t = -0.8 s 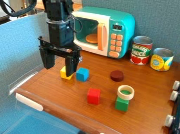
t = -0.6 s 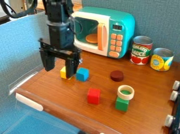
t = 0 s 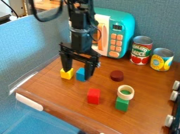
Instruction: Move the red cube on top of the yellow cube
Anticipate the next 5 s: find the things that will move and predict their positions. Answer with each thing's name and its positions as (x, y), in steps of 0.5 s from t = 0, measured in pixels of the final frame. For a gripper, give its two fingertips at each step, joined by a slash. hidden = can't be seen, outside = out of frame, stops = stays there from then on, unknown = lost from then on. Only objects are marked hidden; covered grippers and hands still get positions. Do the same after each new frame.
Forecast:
red cube: (94, 96) (94, 96) (94, 96) (92, 97) (87, 97) (77, 79) (72, 60) (71, 59) (70, 63) (68, 66) (67, 62)
black robot gripper: (67, 71)/(87, 79) (76, 81)/(97, 85) (80, 88)/(101, 90) (81, 95)/(100, 96) (80, 102)/(94, 104) (69, 83)/(84, 86) (65, 64)/(78, 67) (65, 62)/(77, 65) (63, 67)/(75, 69) (62, 70)/(74, 72) (61, 66)/(72, 68)

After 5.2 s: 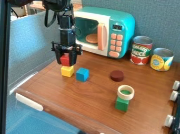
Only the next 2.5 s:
red cube: (66, 60) (63, 57) (63, 59) (64, 61) (65, 63) (65, 63)
black robot gripper: (60, 64)/(71, 66) (56, 61)/(68, 63) (57, 63)/(69, 65) (57, 65)/(69, 67) (55, 67)/(71, 69) (52, 54)/(69, 58)

